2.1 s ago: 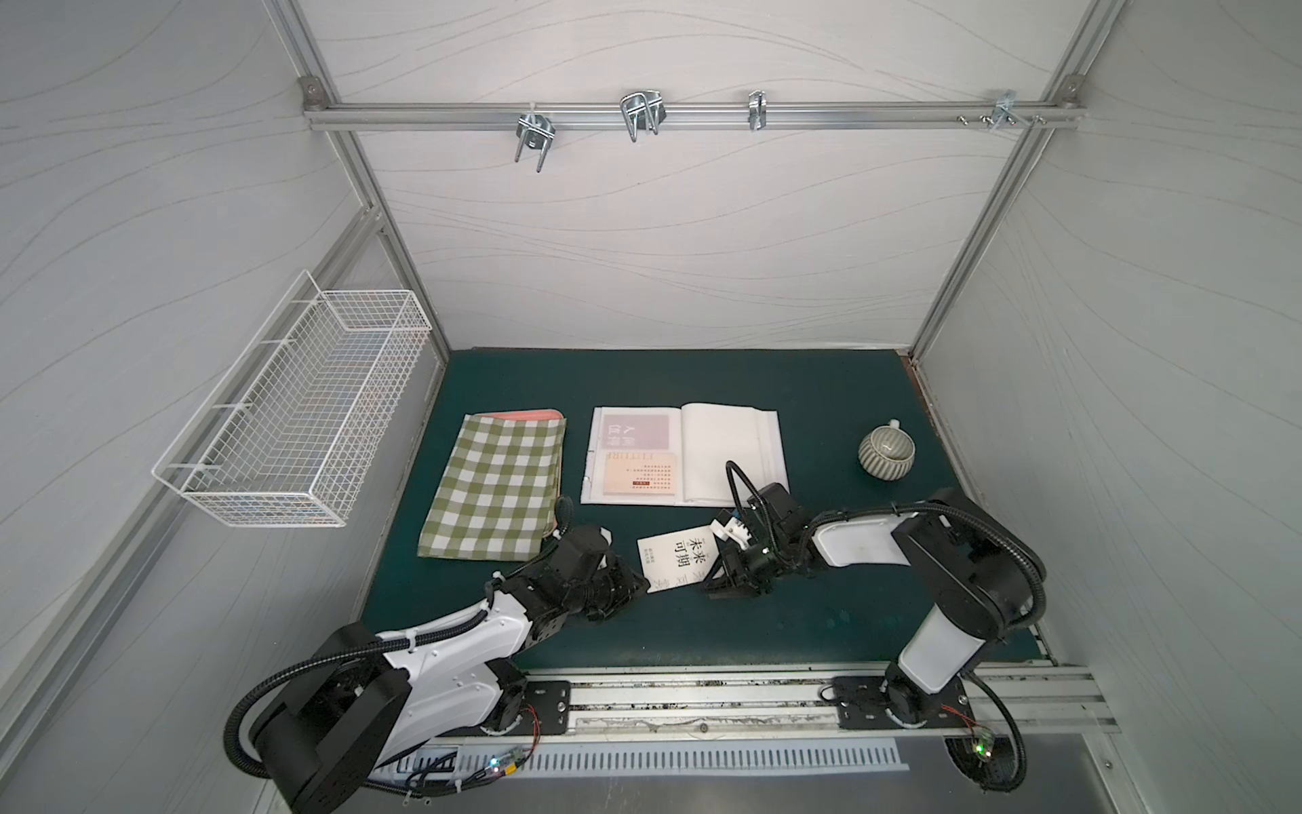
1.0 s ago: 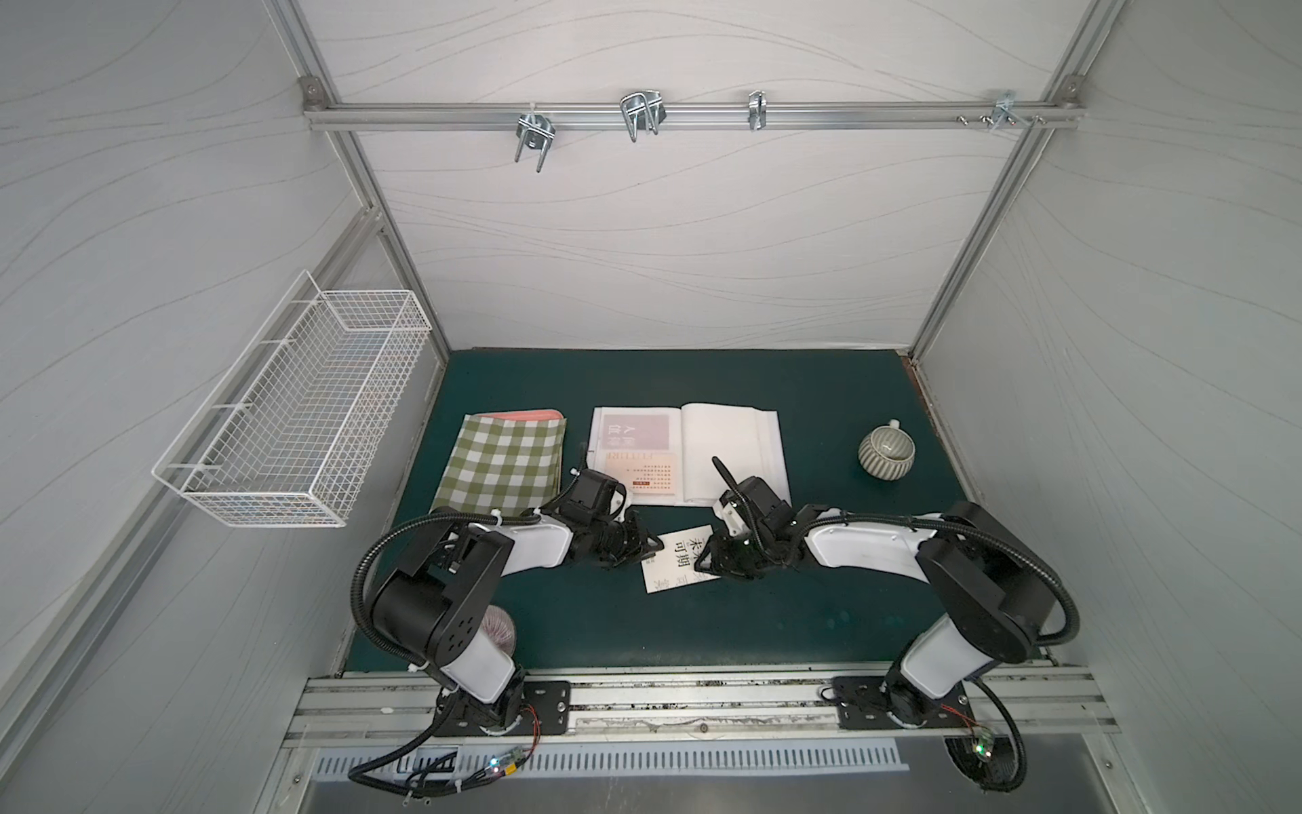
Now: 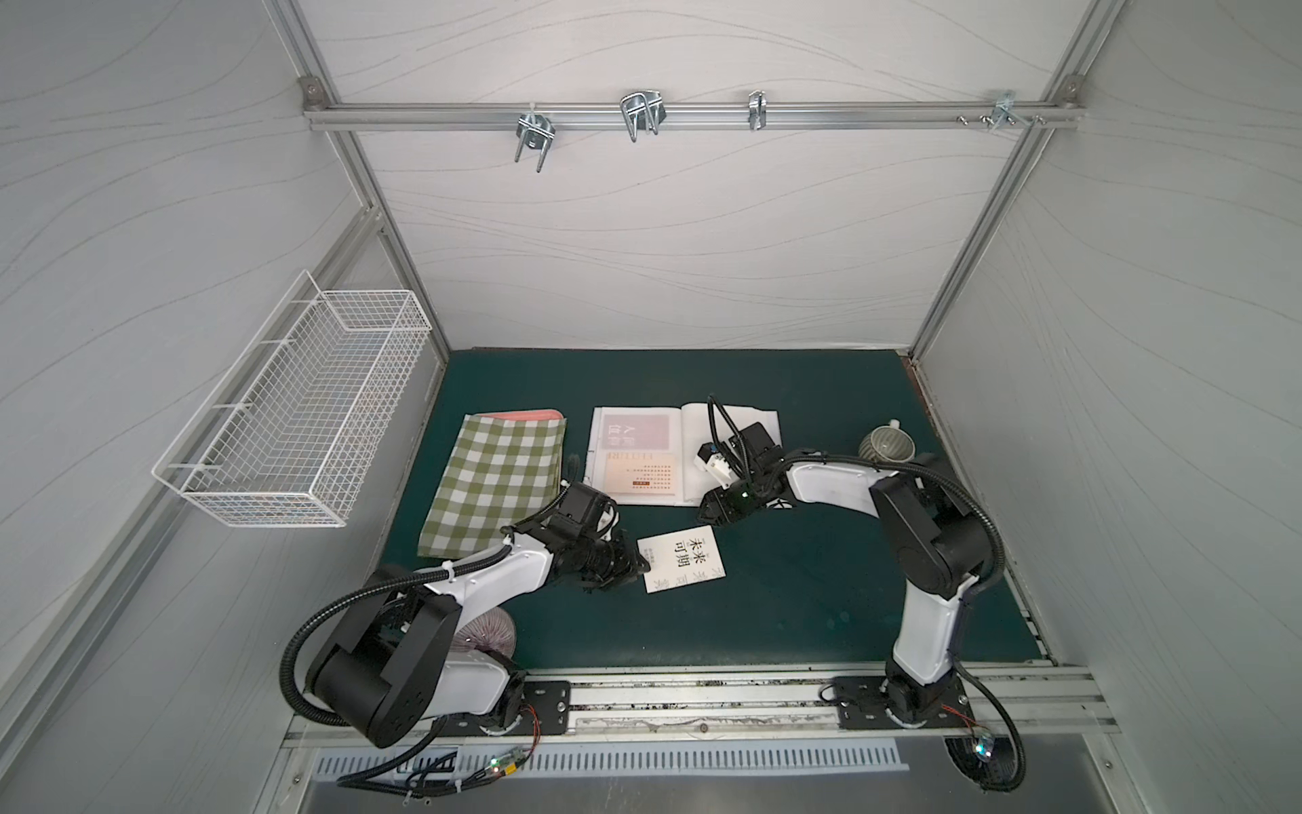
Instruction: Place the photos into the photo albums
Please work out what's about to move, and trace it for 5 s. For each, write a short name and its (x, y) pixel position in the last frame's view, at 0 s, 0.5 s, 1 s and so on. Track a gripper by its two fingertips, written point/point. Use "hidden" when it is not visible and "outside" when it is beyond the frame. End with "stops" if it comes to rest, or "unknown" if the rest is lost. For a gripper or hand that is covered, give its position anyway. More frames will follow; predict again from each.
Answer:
robot's left gripper: (638, 575)/(650, 567) (647, 597)/(660, 589) (650, 586)/(663, 578) (649, 585)/(660, 576) (643, 576)/(655, 567) (631, 529)/(644, 522) (633, 528)/(646, 521) (646, 524)/(656, 516) (645, 534)/(656, 526) (643, 556)/(653, 547) (656, 556)/(664, 547)
robot's right gripper: (696, 520)/(707, 515) (694, 537)/(704, 531) (699, 564)/(709, 561) (686, 574)/(696, 576) (691, 590)/(704, 593) (693, 595)/(713, 604) (670, 578)/(686, 596) (664, 568)/(676, 586) (694, 567)/(713, 592) (693, 569)/(712, 593) (674, 548)/(688, 572)

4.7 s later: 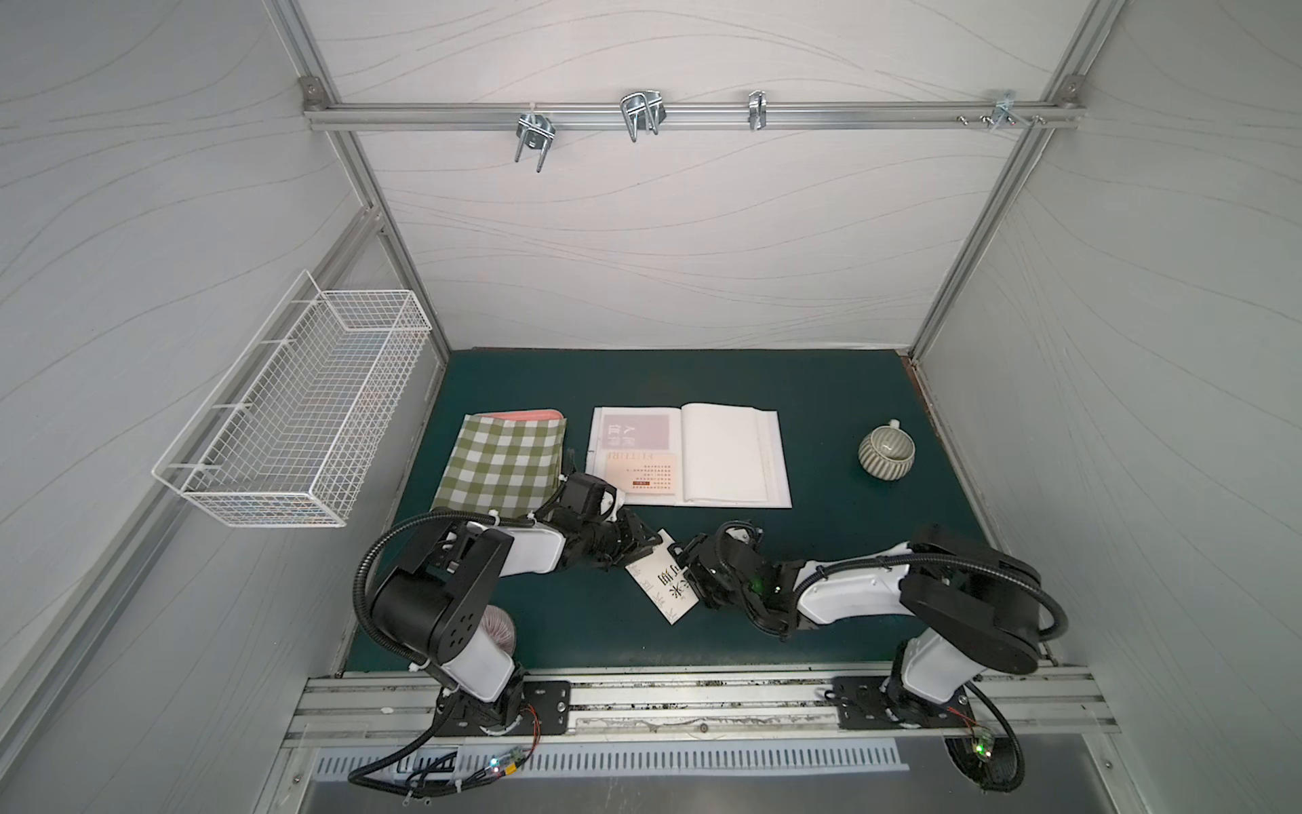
robot's left gripper: (650, 557)/(659, 548) (651, 551)/(661, 543) (628, 554)/(640, 545) stops
robot's right gripper: (677, 555)/(693, 578) (690, 558)/(708, 582) (709, 568)/(733, 586) (700, 567)/(723, 581) (697, 567)/(718, 580) (699, 576)/(720, 587) (696, 576)/(715, 588) (692, 577)/(705, 587) (680, 581)/(691, 593) (678, 581)/(685, 588) (692, 569)/(692, 569)

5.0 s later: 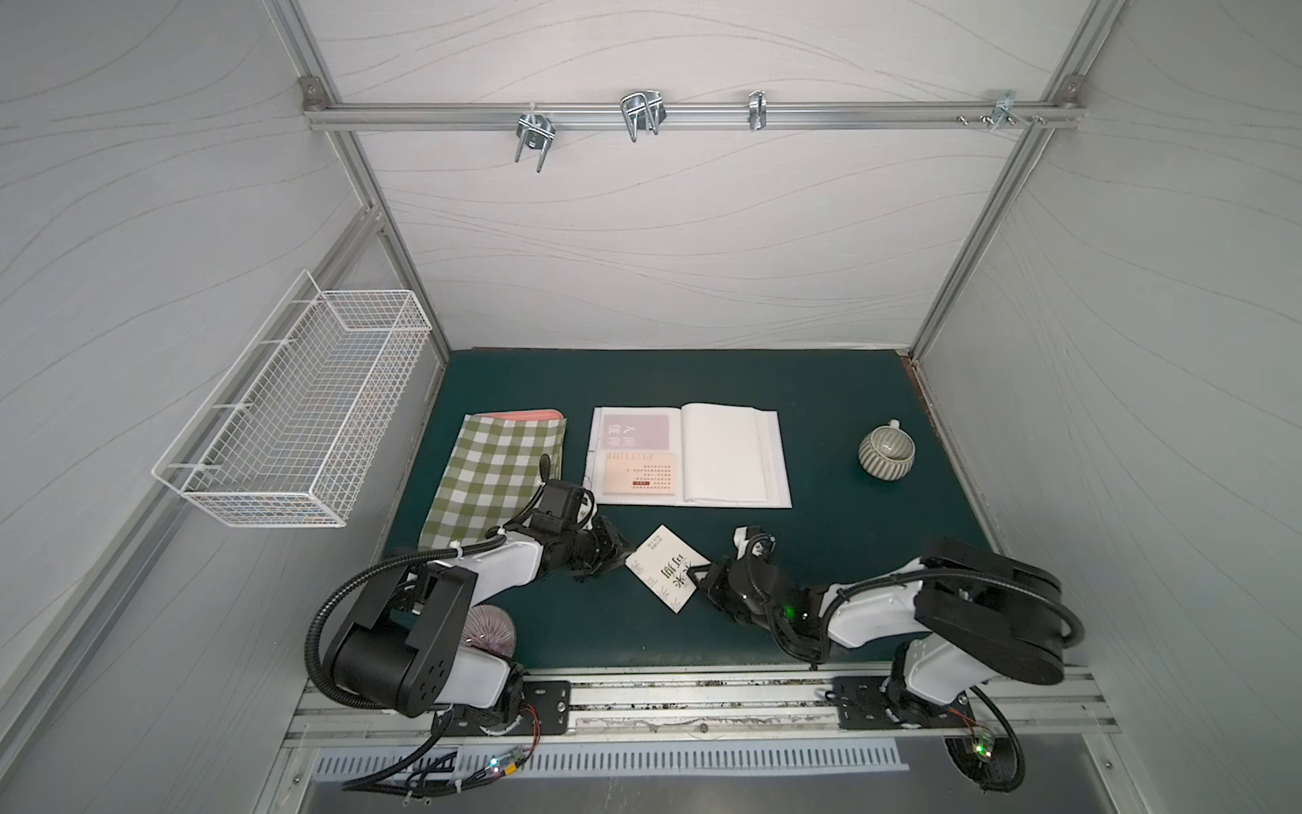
white photo card with black characters: (667, 568) (705, 472) (734, 396) (727, 405) (707, 420) (710, 425) (711, 421) (707, 420) (706, 426) (700, 428) (694, 429)
robot's left gripper: (623, 558)/(633, 548) (599, 463)/(612, 456) (579, 406)/(592, 401) (584, 421)/(596, 417) (586, 432)/(599, 429) (589, 439)/(602, 435) stops
robot's right gripper: (692, 569)/(692, 569) (754, 450)/(754, 450) (753, 381)/(753, 381) (745, 393)/(745, 393) (721, 414)/(721, 414) (729, 415)/(729, 415) (725, 410)/(725, 410) (719, 407)/(719, 407) (723, 417)/(723, 417) (715, 421)/(715, 421) (709, 420)/(709, 420)

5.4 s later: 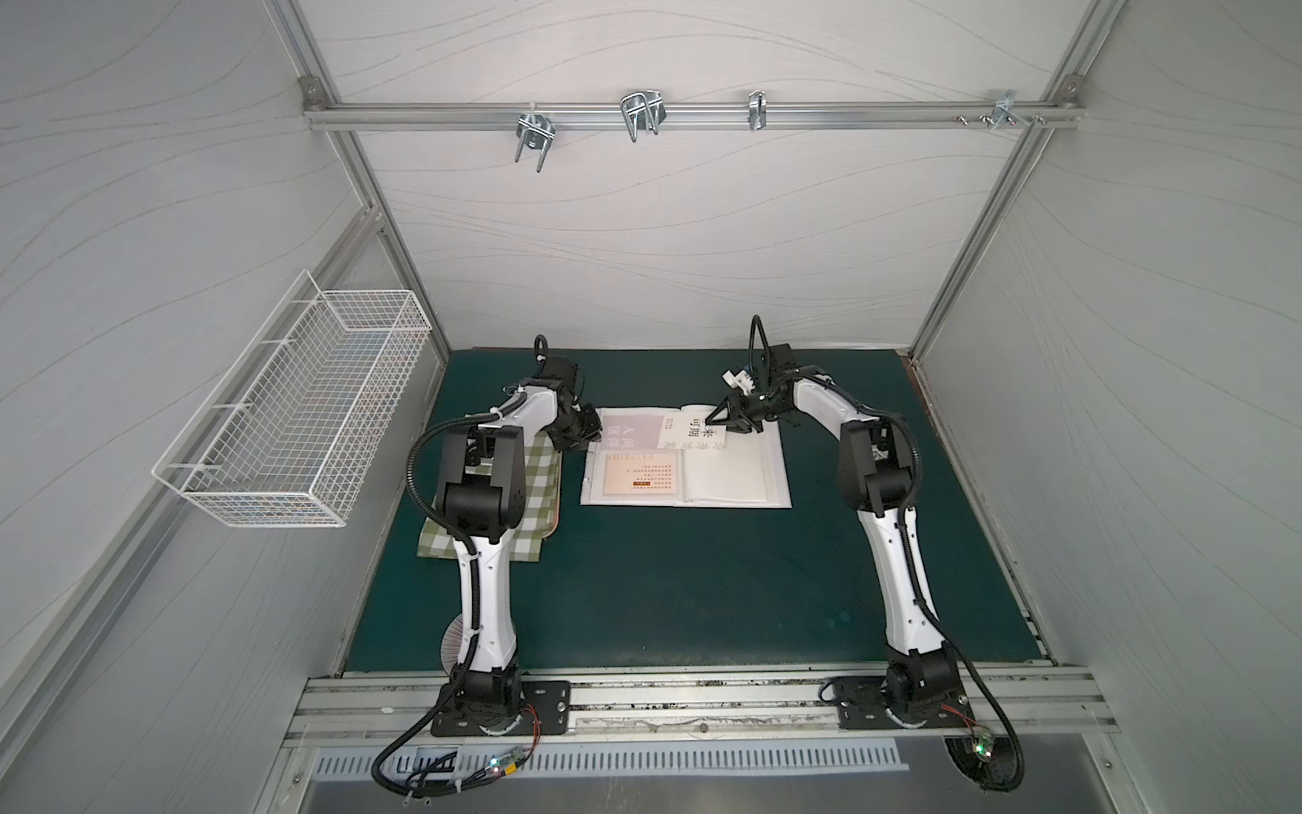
white photo card with black characters: (694, 429) (690, 432) (689, 428) (691, 420) (688, 421) (680, 420) (673, 417) (675, 416) (681, 411) (680, 413) (663, 417)

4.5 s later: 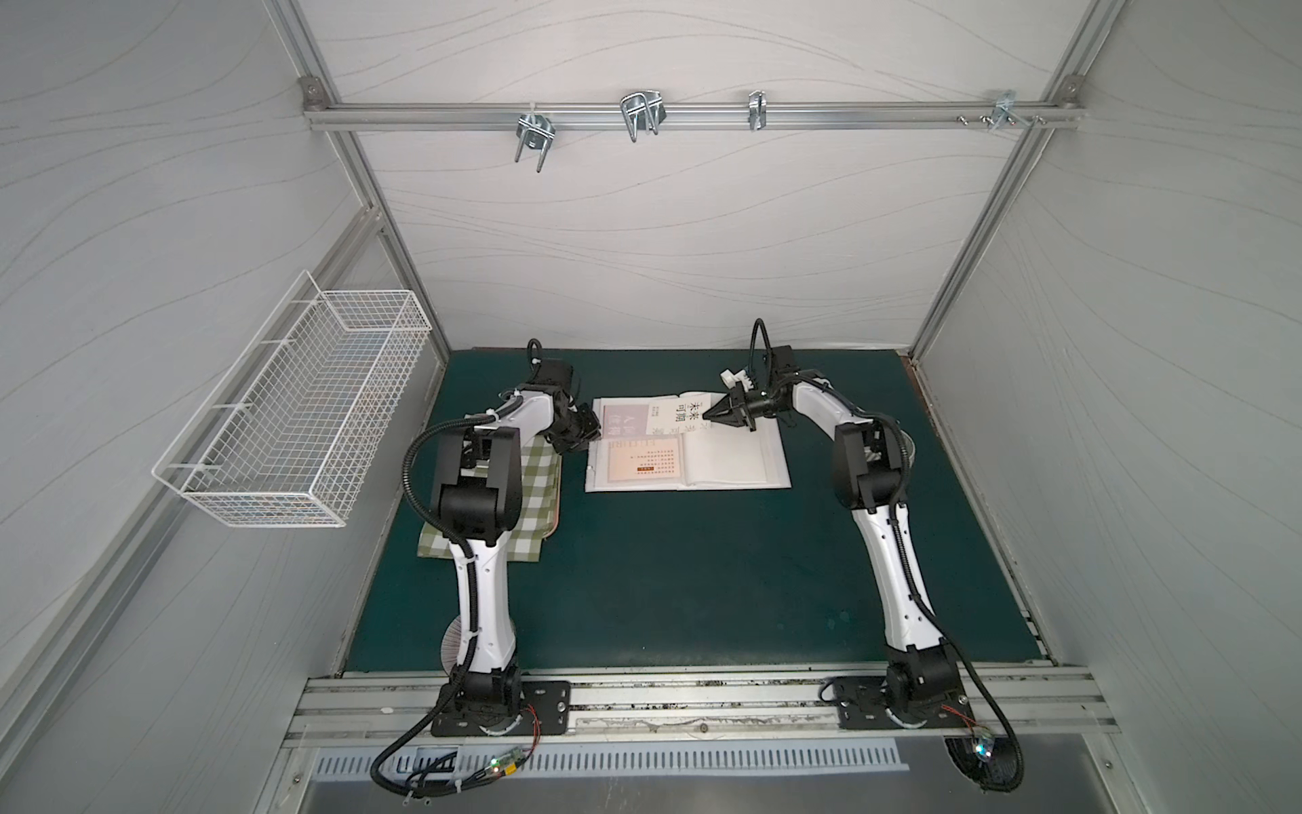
white photo card with black characters: (680, 413) (662, 417) (649, 418) stops
robot's left gripper: (590, 444)/(601, 437) (582, 441)/(592, 433) (587, 437)/(596, 429) (588, 437)/(597, 429) (594, 435)/(603, 428) (595, 436)/(604, 428) (595, 436)/(604, 428) (595, 435)/(604, 428) (582, 415)/(593, 408) (557, 433)/(572, 428) (580, 455)/(593, 448)
robot's right gripper: (703, 415)/(703, 415) (689, 415)/(689, 415) (672, 421)/(672, 421) (664, 421)/(664, 422) (680, 412)/(685, 415) (691, 409)/(691, 409) (680, 418)/(680, 418) (680, 417)/(680, 417) (718, 368)/(720, 368) (792, 421)/(795, 422) (785, 441)/(801, 449)

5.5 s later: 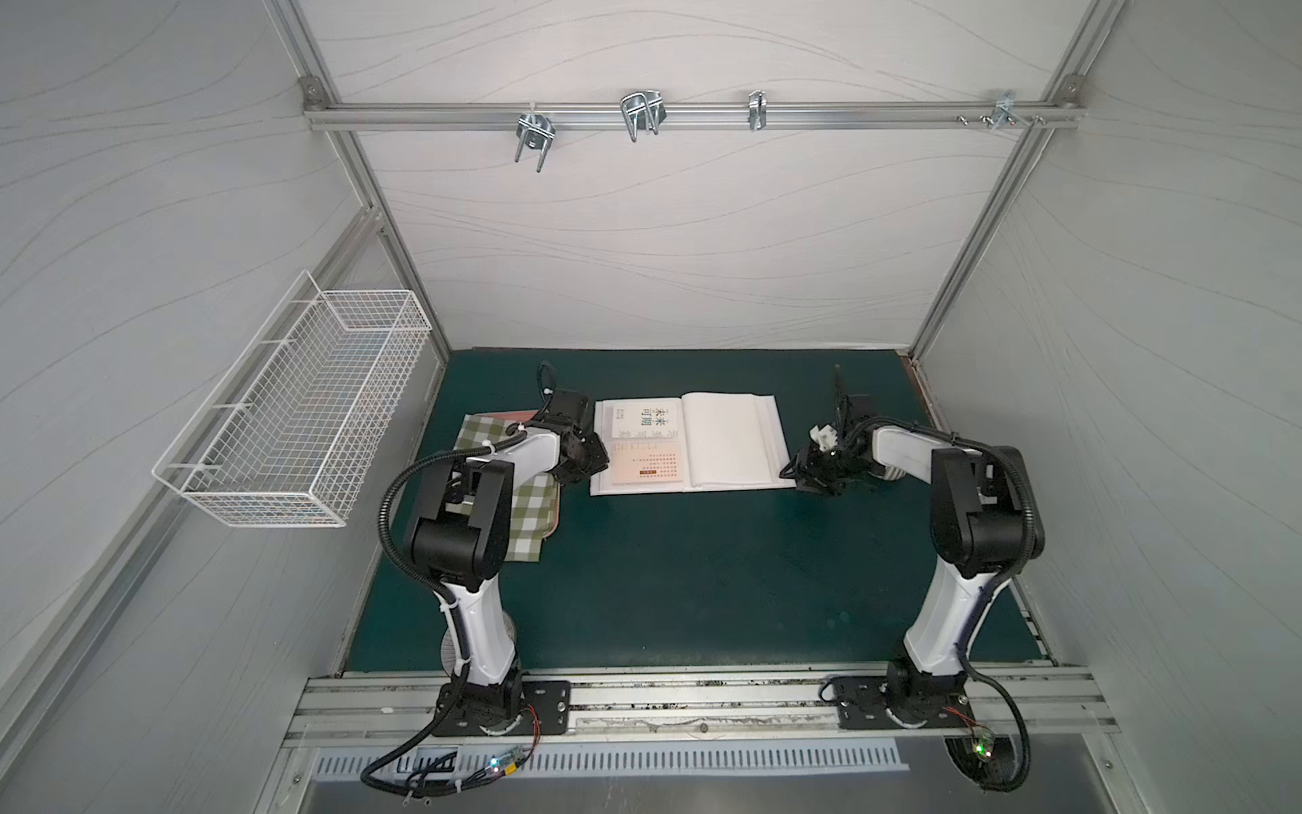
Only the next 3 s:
white photo album: (690, 444) (686, 438) (683, 433) (679, 427) (649, 424) stops
robot's left gripper: (591, 470)/(604, 463) (591, 469)/(604, 462) (589, 467)/(601, 460) (589, 467)/(601, 460) (593, 463)/(604, 456) (578, 471)/(590, 462) (531, 462)/(549, 457)
robot's right gripper: (781, 475)/(796, 486) (779, 465)/(790, 477) (770, 453)/(778, 463) (739, 442)/(750, 446) (677, 454)/(696, 443) (672, 465)/(694, 449) (845, 434)/(881, 437)

